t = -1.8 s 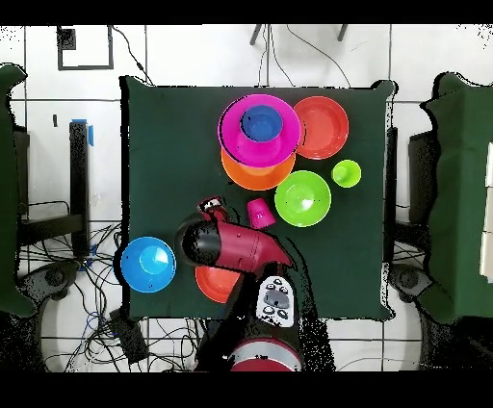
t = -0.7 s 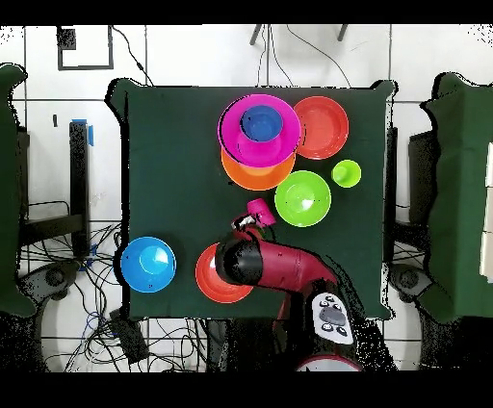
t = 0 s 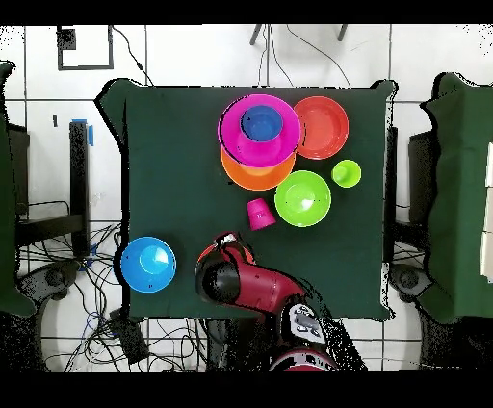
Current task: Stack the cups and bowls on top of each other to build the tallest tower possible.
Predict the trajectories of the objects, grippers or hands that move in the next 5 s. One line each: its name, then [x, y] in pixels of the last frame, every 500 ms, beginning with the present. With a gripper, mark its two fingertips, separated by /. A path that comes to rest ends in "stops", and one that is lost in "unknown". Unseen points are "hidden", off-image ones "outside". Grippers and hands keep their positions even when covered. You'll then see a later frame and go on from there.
red bowl: [226, 273] [226, 273] [226, 273] [223, 277] [208, 287] [203, 291] [207, 293] stops
gripper: [236, 235]/[242, 248] [222, 238]/[225, 252] [209, 241]/[211, 255] [203, 249]/[205, 263] [196, 263]/[199, 276] [196, 267]/[199, 280] [207, 268]/[208, 272] [215, 266]/[215, 266] [219, 258]/[223, 269] stops

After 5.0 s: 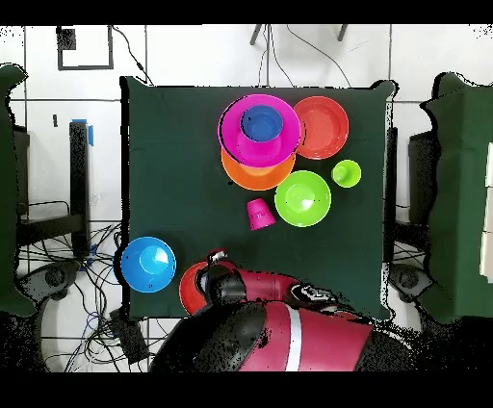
gripper: [219, 254]/[224, 267] [216, 251]/[221, 265] [218, 241]/[222, 256] [206, 229]/[207, 244] [205, 240]/[204, 254] [196, 286]/[196, 301] [199, 296]/[199, 312] [209, 297]/[209, 312] [213, 292]/[214, 306] stops

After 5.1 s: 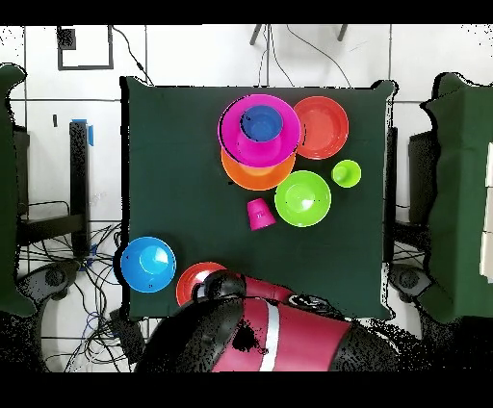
red bowl: [206, 293] [206, 293] [209, 291] [211, 288] [213, 284] stops
gripper: [216, 294]/[217, 308] [226, 279]/[226, 293] [227, 275]/[228, 289] [227, 270]/[228, 284] [229, 257]/[230, 271] [229, 253]/[230, 267] [227, 254]/[229, 268] [222, 252]/[224, 266] [218, 247]/[220, 261] [219, 241]/[221, 256] [225, 236]/[227, 250]

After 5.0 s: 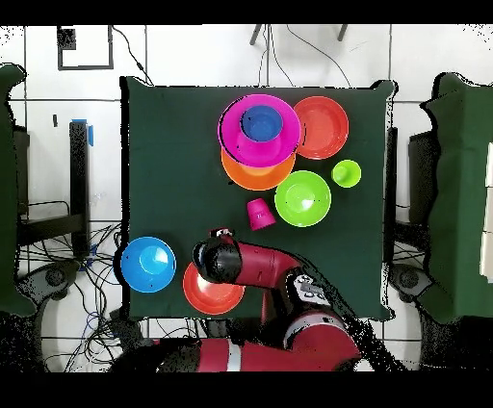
red bowl: [213, 284] [216, 277] [194, 288] [199, 295] stops
gripper: [225, 236]/[227, 250] [229, 237]/[231, 250] [231, 237]/[233, 250] [232, 241]/[233, 254] [229, 240]/[230, 255] [221, 233]/[221, 248] [200, 235]/[200, 249] [177, 256]/[178, 270] [168, 256]/[170, 270] [179, 261]/[181, 276] [192, 262]/[192, 277]

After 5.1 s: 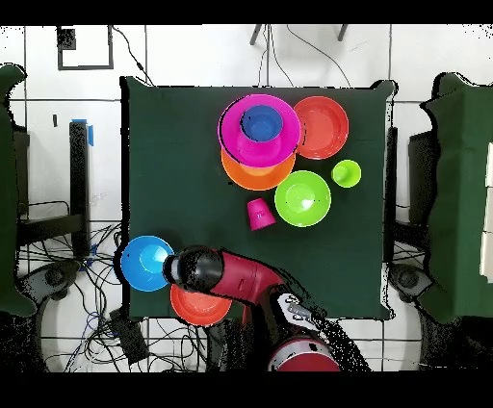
red bowl: [201, 295] [201, 295] [200, 297] [200, 297] [199, 298] [199, 300] [200, 306] stops
gripper: [195, 261]/[195, 276] [203, 260]/[203, 275] [206, 265]/[206, 280] [208, 263]/[208, 277] [208, 265]/[208, 279] [207, 268]/[207, 281] [208, 264]/[208, 278] [207, 264]/[207, 278] [205, 267]/[206, 281] [203, 269]/[204, 283] [204, 275]/[205, 289]

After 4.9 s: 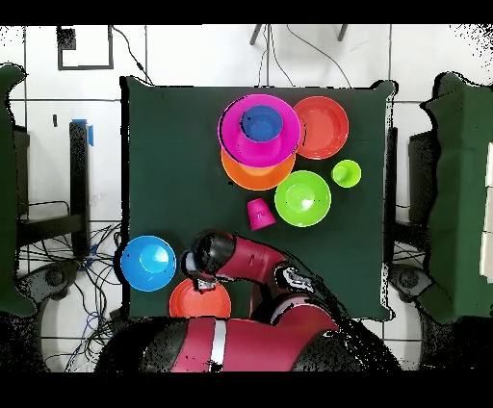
red bowl: [200, 306] [200, 306] [200, 306] hidden hidden hidden hidden [211, 311] [226, 314] [241, 315] [243, 316]
gripper: [204, 274]/[204, 288] [207, 275]/[207, 289] [213, 279]/[214, 293] [218, 282]/[219, 296] [219, 283]/[220, 295] [221, 289]/[221, 290] [225, 288]/[225, 289] [226, 288]/[226, 288] [233, 288]/[233, 288] [236, 286]/[236, 286] [246, 285]/[246, 285]

